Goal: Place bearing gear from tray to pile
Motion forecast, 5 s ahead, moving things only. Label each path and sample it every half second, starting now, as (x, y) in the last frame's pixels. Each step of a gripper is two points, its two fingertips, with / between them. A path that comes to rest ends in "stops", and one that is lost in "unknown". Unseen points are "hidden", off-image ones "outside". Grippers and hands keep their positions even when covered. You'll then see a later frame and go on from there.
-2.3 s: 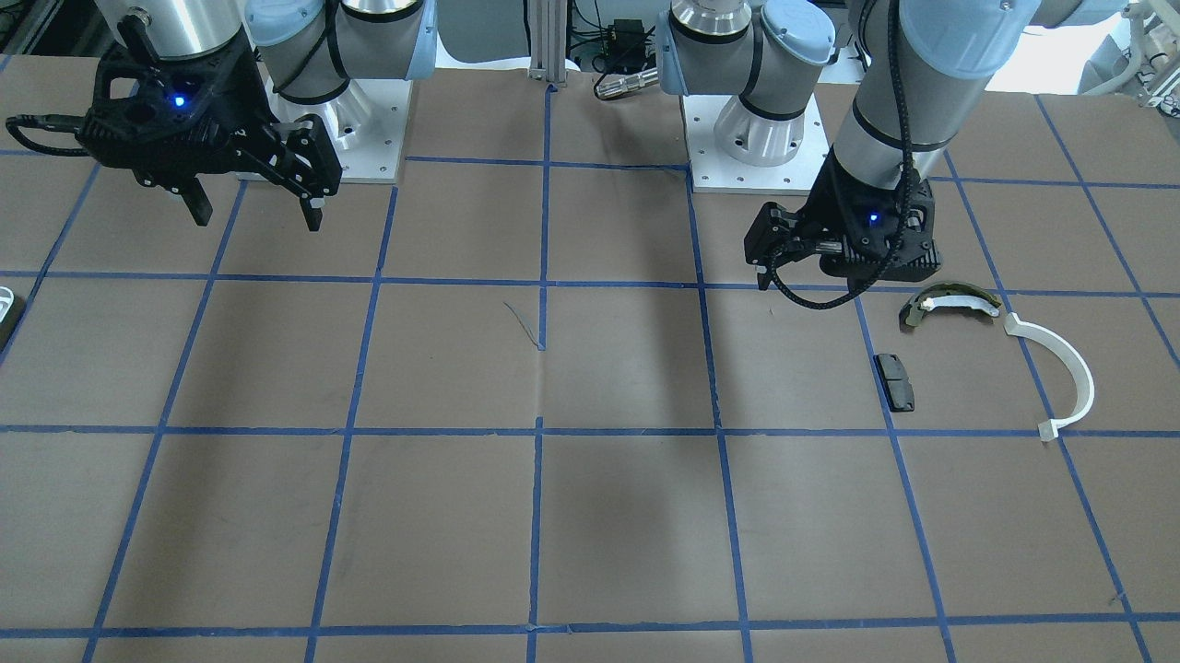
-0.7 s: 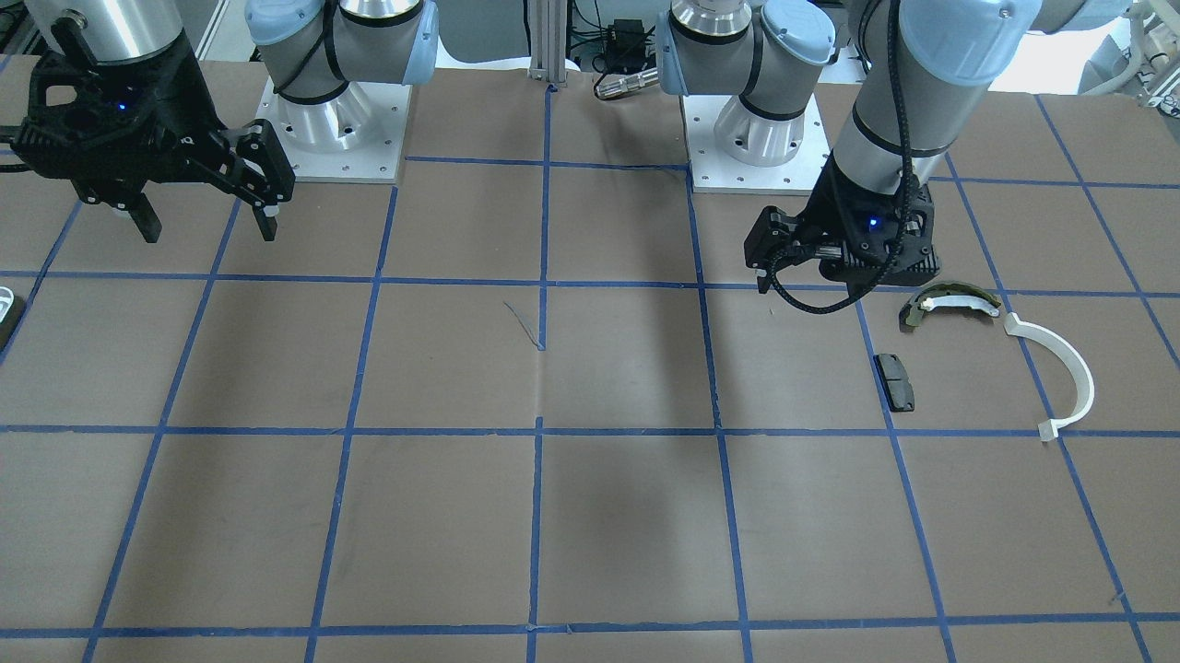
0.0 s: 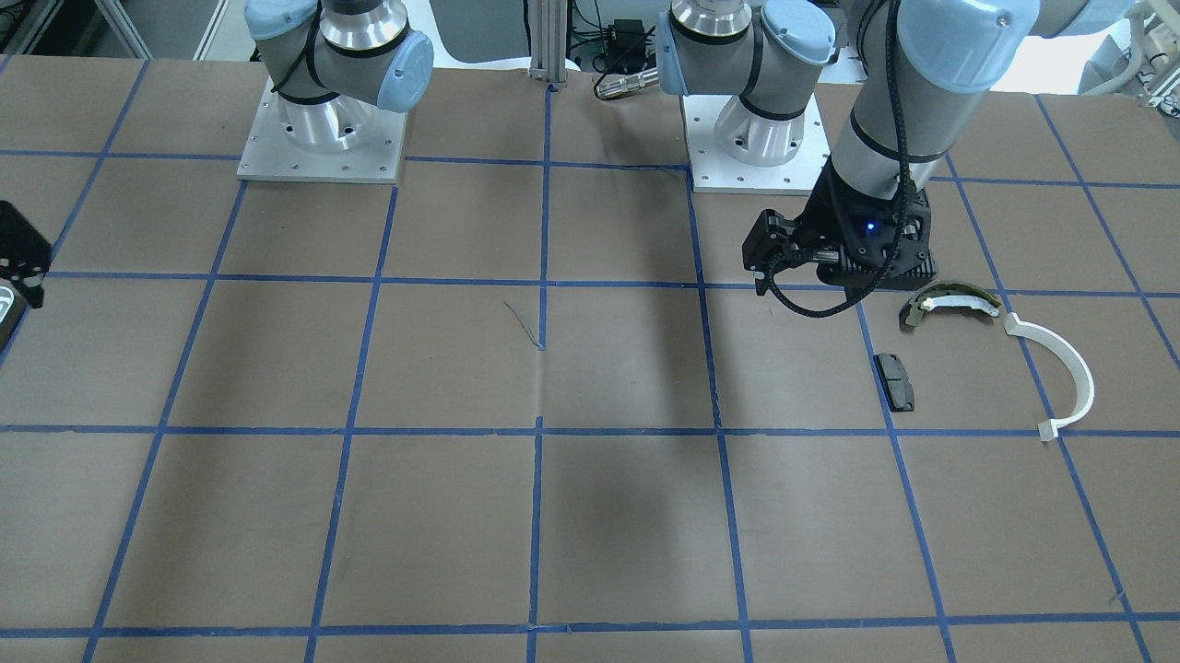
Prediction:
robot's left gripper: (843, 297)/(762, 292) (844, 294)/(763, 289) (849, 288)/(767, 283) (850, 286)/(768, 281) (849, 275)/(767, 270) (848, 268)/(766, 263) (841, 270)/(761, 265) (839, 272)/(759, 267) (837, 270)/(758, 266) (853, 273)/(774, 272) (855, 274)/(775, 273)
robot's right gripper: (35, 300)/outside outside outside outside outside outside outside outside outside (109, 410)/(88, 412) (358, 377)/(340, 377)

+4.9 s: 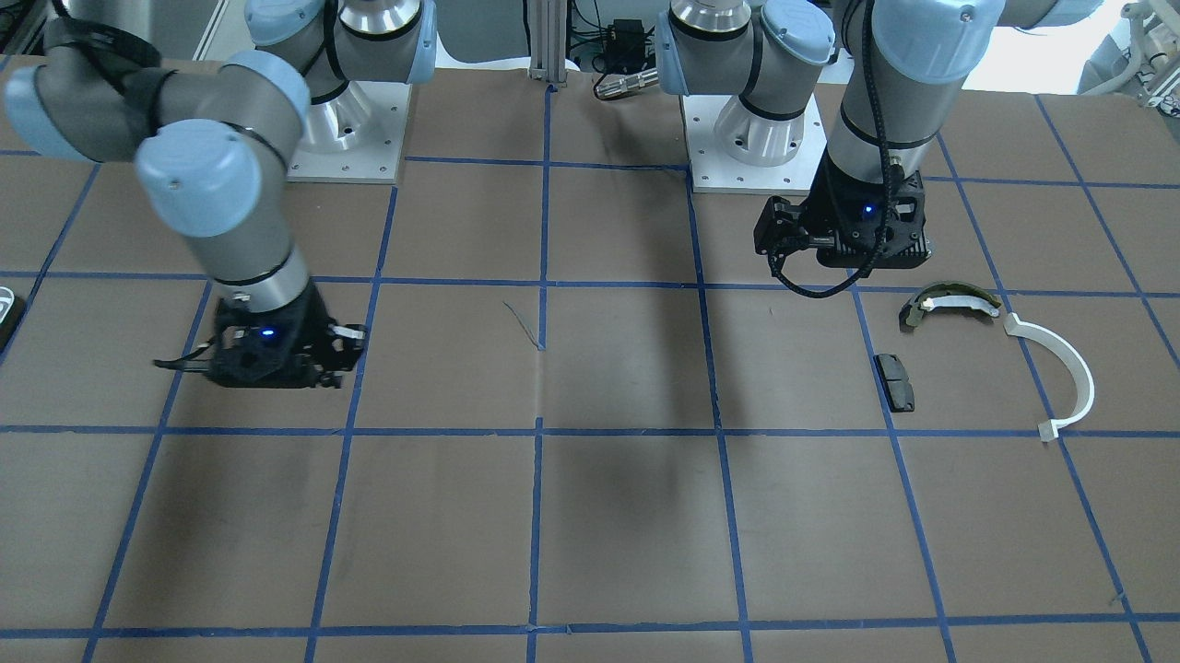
robot's left gripper: (855, 274)/(776, 273) (842, 276)/(764, 274) (840, 278)/(763, 276) (821, 282)/(748, 280) (756, 291)/(685, 286) (659, 324)/(592, 315) (612, 359)/(551, 348) (599, 374)/(553, 365) (593, 377)/(553, 368) (577, 374)/(556, 370) (584, 378)/(569, 375)
robot's right gripper: (328, 382)/(309, 382) (519, 368)/(502, 366) (565, 364)/(549, 362) (561, 379)/(514, 377) (425, 393)/(351, 406) (193, 370)/(111, 397) (54, 346)/outside outside outside outside outside

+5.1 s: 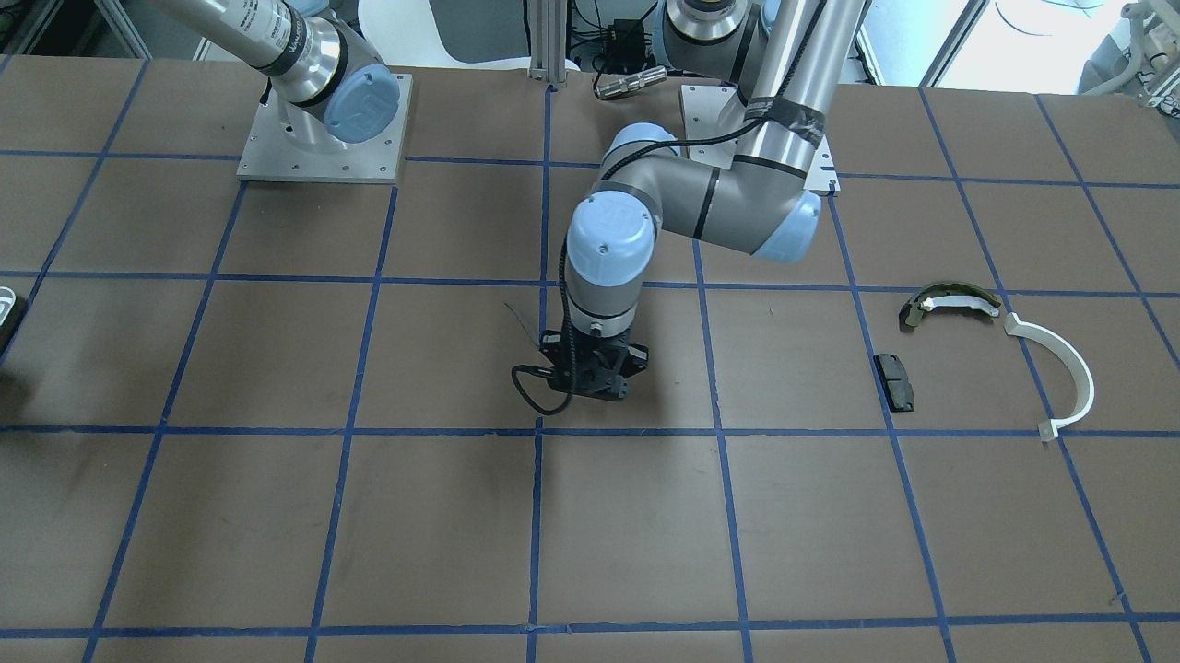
robot's left gripper: (595, 382)/(579, 380) (755, 407)/(738, 407) (897, 395)/(881, 397) (952, 370)/(937, 371) (956, 374)/(943, 375) (966, 374)/(939, 375) (988, 371)/(931, 372) (969, 375)/(904, 374) (917, 382)/(849, 379) (775, 382)/(707, 379) (667, 371)/(601, 366)
robot's right gripper: outside outside outside outside (163, 421)/(146, 436) (377, 404)/(360, 415) (545, 373)/(528, 378) (586, 367)/(556, 374) (547, 386)/(474, 400) (395, 347)/(306, 358) (302, 233)/(202, 235)

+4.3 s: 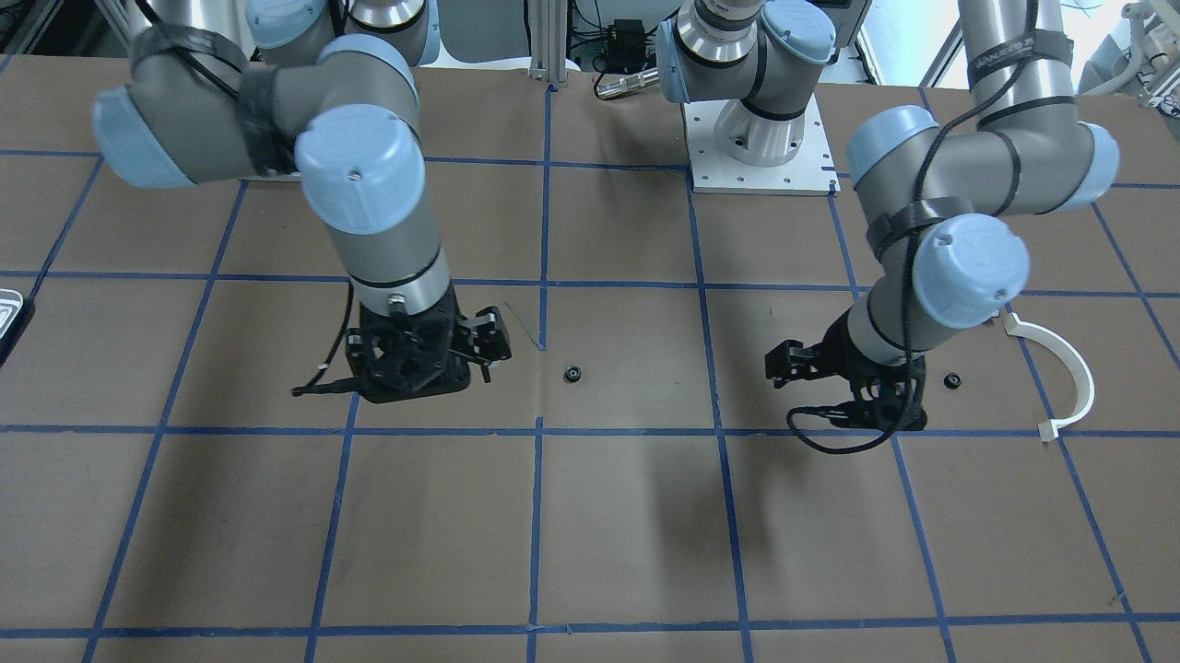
robot's left gripper: (848, 384)/(779, 381) (712, 375)/(644, 371) (640, 374)/(575, 369) (610, 375)/(550, 370) (594, 373)/(555, 369) (589, 375)/(573, 374) (724, 402)/(707, 401) (936, 390)/(920, 390) (1003, 370)/(989, 371) (993, 377)/(979, 378) (982, 377)/(968, 378)
robot's right gripper: (482, 374)/(402, 387) (328, 286)/(233, 292) (291, 228)/(189, 229) (291, 272)/(187, 273) (312, 269)/(211, 267) (315, 267)/(215, 265) (307, 263)/(206, 260) (307, 263)/(207, 260) (312, 265)/(214, 262) (315, 265)/(218, 263) (320, 265)/(224, 263)

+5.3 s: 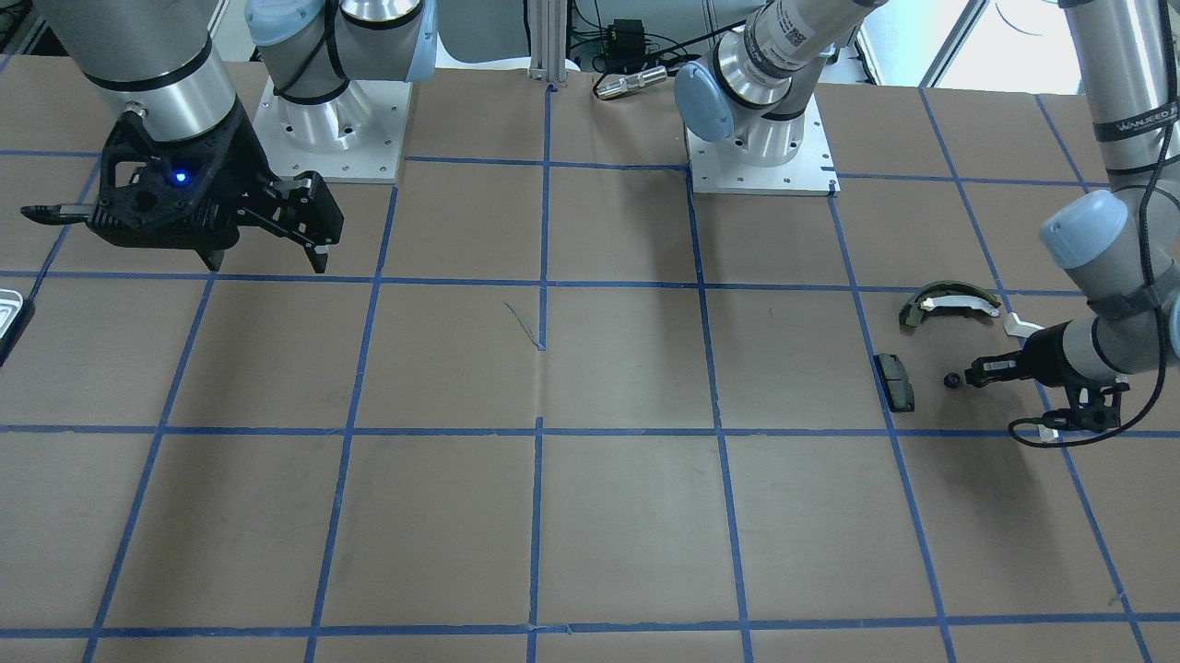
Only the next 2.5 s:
robot's left gripper: (981, 377)/(966, 378) (1000, 374)/(961, 377) (1003, 384)/(944, 384) (948, 362)/(875, 362) (842, 293)/(760, 280) (816, 230)/(735, 215)

